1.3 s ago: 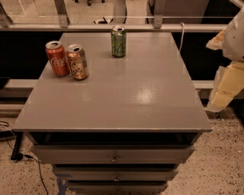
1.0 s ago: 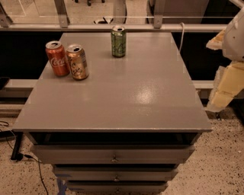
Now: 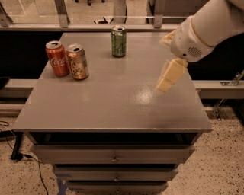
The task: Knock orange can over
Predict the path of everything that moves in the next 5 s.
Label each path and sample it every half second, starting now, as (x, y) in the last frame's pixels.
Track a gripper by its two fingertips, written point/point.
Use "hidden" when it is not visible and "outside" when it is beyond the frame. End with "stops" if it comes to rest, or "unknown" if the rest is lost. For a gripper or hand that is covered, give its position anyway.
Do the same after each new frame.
orange can: (77, 62) (77, 62) (77, 62) (77, 62) (77, 62) (77, 63) (75, 64) (73, 66) (79, 64) (94, 56) (104, 53)
robot gripper: (159, 91)/(161, 42) (137, 86)/(143, 42) (121, 83)/(128, 44) (108, 81)/(118, 46) (94, 77)/(108, 45) (81, 73)/(96, 46) (72, 72)/(85, 52) (65, 71)/(77, 57) (71, 68)/(82, 54) (87, 62)/(97, 44) (100, 62)/(105, 40)

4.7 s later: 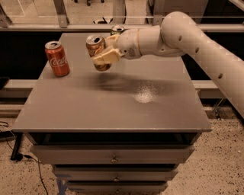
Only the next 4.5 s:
orange can: (99, 53) (106, 56) (114, 67) (113, 74) (109, 80) (107, 85) (107, 87) (109, 92) (112, 94) (112, 94)
robot gripper: (93, 61)/(101, 41) (103, 66)/(106, 44) (114, 78)/(109, 56) (115, 85)/(106, 64) (112, 92)/(100, 71) (111, 97)/(98, 76) (111, 98)/(96, 77) (123, 105)/(94, 68) (130, 104)/(98, 61) (148, 93)/(123, 52)

